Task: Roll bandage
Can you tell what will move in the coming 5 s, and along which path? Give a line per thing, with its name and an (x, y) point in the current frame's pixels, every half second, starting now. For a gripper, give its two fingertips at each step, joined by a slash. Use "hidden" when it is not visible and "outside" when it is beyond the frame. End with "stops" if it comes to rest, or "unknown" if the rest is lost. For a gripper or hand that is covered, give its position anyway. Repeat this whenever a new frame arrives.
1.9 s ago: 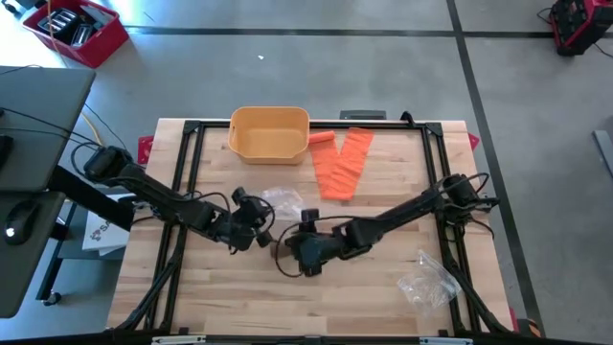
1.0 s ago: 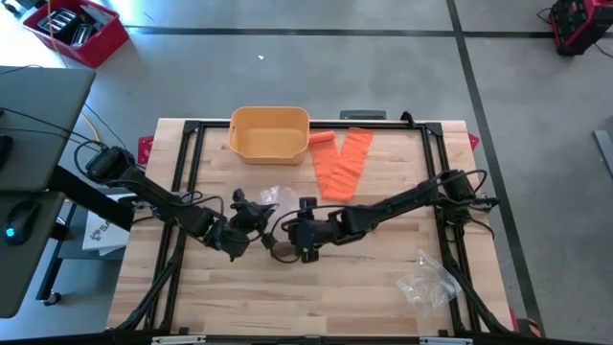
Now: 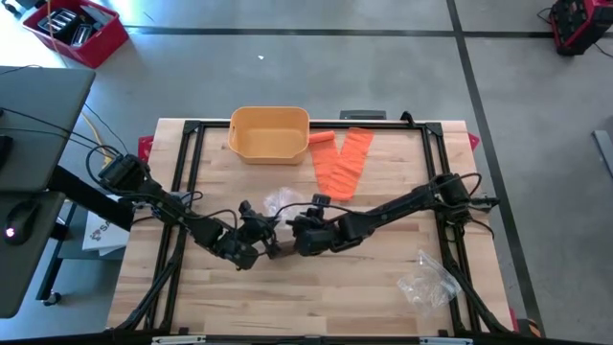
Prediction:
clear plastic bag: (284, 205) (282, 207) (280, 208) (279, 210) (280, 210) (280, 210) (277, 213) stops
robot's left gripper: (282, 216)/(282, 216) (285, 214)/(290, 224) (285, 202)/(289, 214) (276, 202)/(281, 215) (281, 202)/(284, 215) (278, 200)/(280, 211) (268, 216)/(271, 228) (275, 203)/(279, 214) (272, 205)/(275, 216) (275, 205)/(278, 215) (271, 216)/(271, 219)
robot's right gripper: (299, 218)/(301, 213) (302, 213)/(302, 213) (306, 207)/(306, 207) (304, 210)/(304, 210) (302, 209)/(302, 209) (301, 214)/(301, 214) (298, 212)/(298, 212) (293, 211)/(293, 211) stops

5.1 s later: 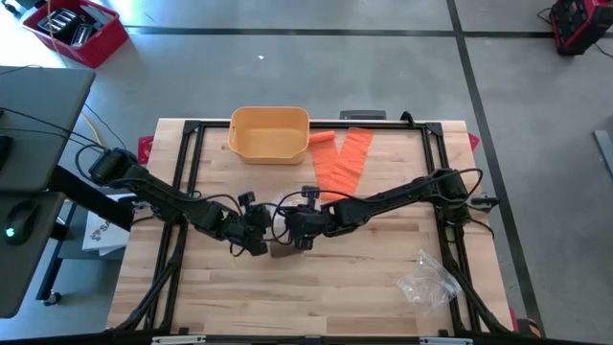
brown bandage roll: (286, 249) (287, 248) (308, 244) (301, 239) (294, 233) (291, 228) (293, 228) (292, 227) (296, 214) (292, 218) (295, 232)
clear plastic bag: (281, 217) (281, 201) (273, 204) (276, 204) (280, 205) (281, 203) (281, 204) (282, 206) (270, 202) (272, 208) (289, 228)
robot's left gripper: (271, 219)/(272, 220) (262, 215)/(262, 215) (256, 218)/(256, 218) (256, 220)/(256, 220) (259, 224)/(259, 224) (269, 223)/(269, 223) (275, 222)/(275, 222) (276, 223)/(276, 223) (281, 222)/(281, 222) (288, 230)/(288, 230) (282, 239)/(282, 239)
robot's right gripper: (292, 213)/(292, 213) (299, 229)/(299, 218) (298, 253)/(298, 240) (291, 256)/(291, 248) (297, 243)/(298, 241) (301, 234)/(301, 232) (305, 230)/(306, 228) (302, 228)/(302, 226) (293, 216)/(294, 214) (291, 217)/(293, 212) (287, 229)/(293, 217)

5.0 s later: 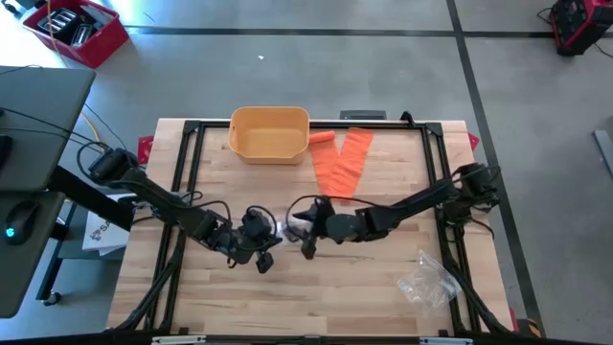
brown bandage roll: (295, 232) (289, 235) (283, 238) (281, 242) (285, 241) (285, 240) (285, 240) (280, 246) (274, 255) hidden hidden
clear plastic bag: (289, 228) (284, 235) (280, 241) (279, 245) (279, 241) (280, 241) (282, 241) (279, 246) (275, 252) (278, 253) (283, 253)
robot's left gripper: (282, 239)/(282, 239) (271, 235)/(271, 235) (270, 246)/(270, 246) (269, 247)/(269, 247) (260, 226)/(262, 230) (271, 221)/(272, 233) (293, 225)/(292, 240) (285, 237)/(285, 246) (279, 242)/(279, 243) (274, 228)/(274, 228) (282, 239)/(282, 240)
robot's right gripper: (287, 229)/(293, 217) (303, 250)/(305, 233) (300, 241)/(302, 229) (293, 237)/(294, 230) (300, 239)/(300, 239) (299, 238)/(299, 238) (299, 238)/(299, 238) (300, 240)/(300, 240) (312, 238)/(312, 238) (301, 251)/(301, 248) (294, 251)/(296, 239)

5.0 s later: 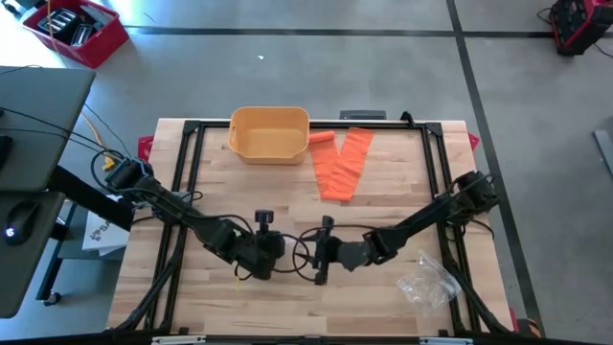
brown bandage roll: hidden hidden (279, 240) (284, 240) (284, 243) (284, 247) (284, 250) (284, 252) (286, 254) stops
clear plastic bag: (283, 253) (284, 251) (283, 236) (284, 235) (285, 240) (285, 245) (286, 249) (287, 251) (292, 253) stops
robot's left gripper: (282, 239)/(282, 240) (285, 244)/(285, 244) (271, 225)/(270, 239) (278, 220)/(277, 239) (300, 228)/(299, 247) (298, 240)/(296, 255) (294, 247)/(294, 248) (290, 248)/(290, 248) (295, 253)/(295, 253) stops
robot's right gripper: (294, 251)/(296, 239) (293, 250)/(294, 245) (298, 239)/(298, 238) (303, 240)/(303, 240) (302, 241)/(302, 241) (302, 245)/(302, 244) (303, 244)/(303, 244) (304, 246)/(305, 241) (304, 256)/(304, 250) (300, 256)/(300, 255) (297, 259)/(297, 249)

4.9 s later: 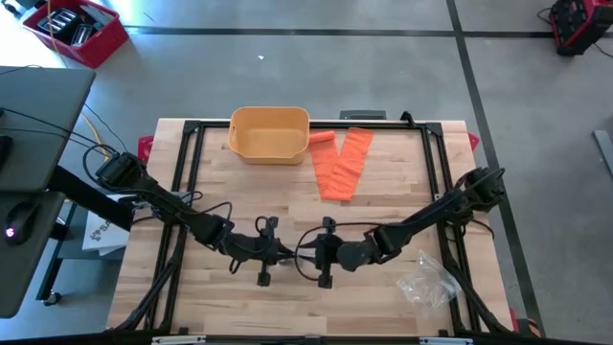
robot's right gripper: (298, 254)/(299, 247) (304, 263)/(305, 253) (303, 261)/(303, 260) (304, 256)/(304, 256) stops

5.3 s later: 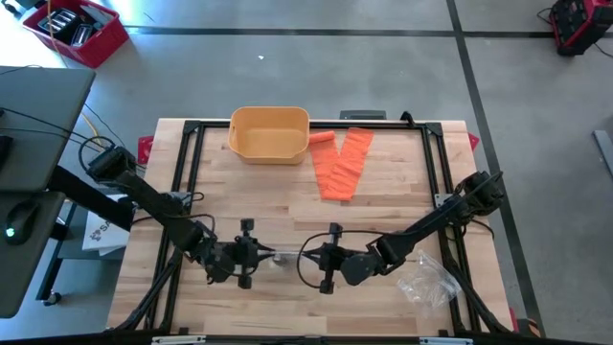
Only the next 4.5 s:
brown bandage roll: (278, 258) (276, 258) (280, 260) (282, 263) (273, 252) (273, 195) (279, 140) (293, 136) (296, 140) (296, 143)
clear plastic bag: (281, 258) (280, 257) (284, 259) (286, 261) (277, 248) (277, 183) (283, 128) (298, 127) (301, 130) (299, 133)
robot's left gripper: (274, 252)/(274, 254) (259, 250)/(259, 252) (263, 252)/(261, 264) (277, 257)/(277, 266) (274, 247)/(274, 247) (268, 176)/(268, 176) (267, 118)/(268, 118) (302, 132)/(306, 133) (310, 137)/(315, 145) (284, 213)/(287, 225)
robot's right gripper: (304, 255)/(304, 255) (303, 255)/(303, 255) (304, 255)/(304, 255) (303, 255)/(303, 255) (304, 254)/(304, 253) (326, 247)/(329, 239) (335, 255)/(339, 246) (335, 261)/(339, 252) (338, 264)/(341, 255) (398, 302)/(401, 298)

